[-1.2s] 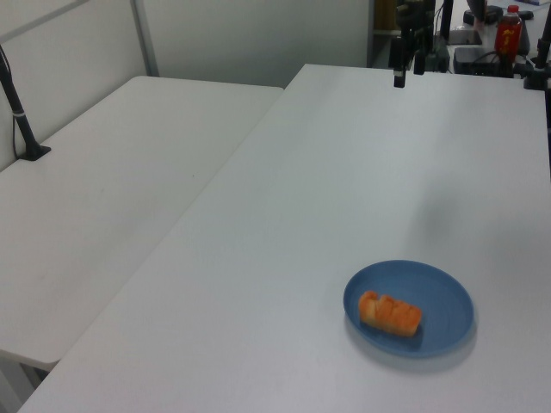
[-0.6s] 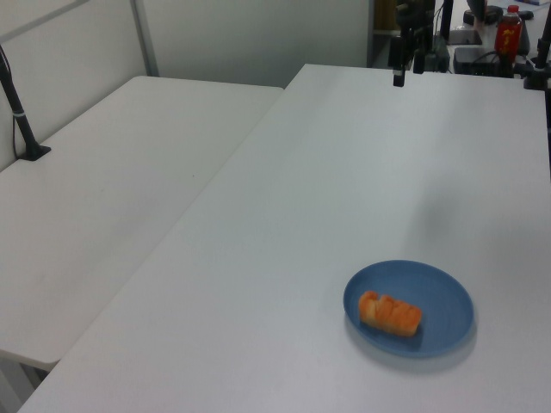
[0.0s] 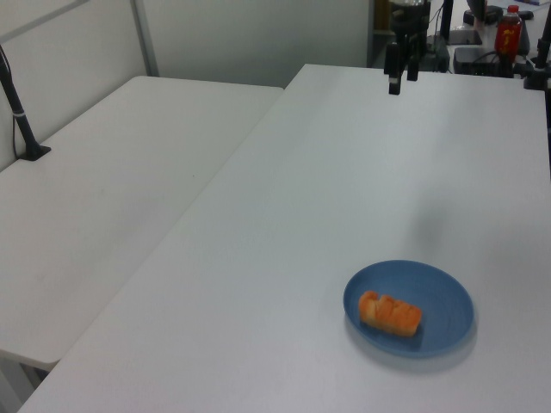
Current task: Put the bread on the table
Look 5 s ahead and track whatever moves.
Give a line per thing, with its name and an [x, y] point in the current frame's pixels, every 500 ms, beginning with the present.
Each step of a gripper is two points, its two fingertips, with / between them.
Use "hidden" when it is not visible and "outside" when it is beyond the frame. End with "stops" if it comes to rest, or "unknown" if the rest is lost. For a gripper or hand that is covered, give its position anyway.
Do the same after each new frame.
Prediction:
golden bread roll: [390, 314] [390, 314] [390, 314] [390, 314] [390, 314] [390, 314] [386, 305] [381, 291] [384, 235] [392, 164] [406, 110]
gripper: [411, 82]/[394, 95] [395, 117]/[377, 132] [403, 190]/[382, 212] [403, 260]/[381, 289] [402, 288]/[382, 319] [404, 296]/[384, 326] [397, 313]/[391, 323] [388, 301]/[384, 307] [387, 244]/[384, 248] [399, 173]/[397, 177] [404, 117]/[402, 121]

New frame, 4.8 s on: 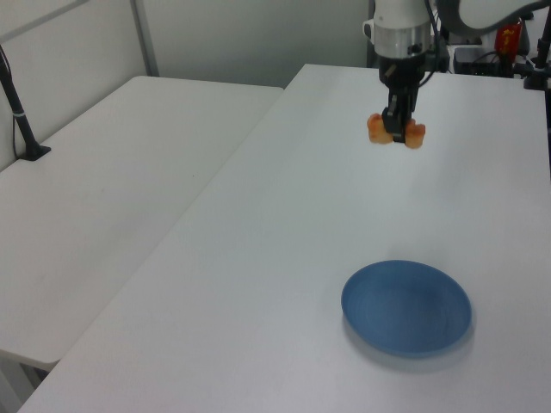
golden bread roll: [396, 132] [424, 71] [453, 61] [460, 81] [457, 104] [453, 111] [452, 115] stops
gripper: [401, 138]/[399, 142] [426, 81]/[424, 84] [458, 65]/[457, 68] [463, 87]/[462, 90] [460, 110]/[459, 113] [456, 116]/[455, 118] [460, 108]/[452, 122] [461, 109]/[453, 123] [459, 104]/[449, 119] [444, 75]/[431, 89] [413, 68]/[398, 83]

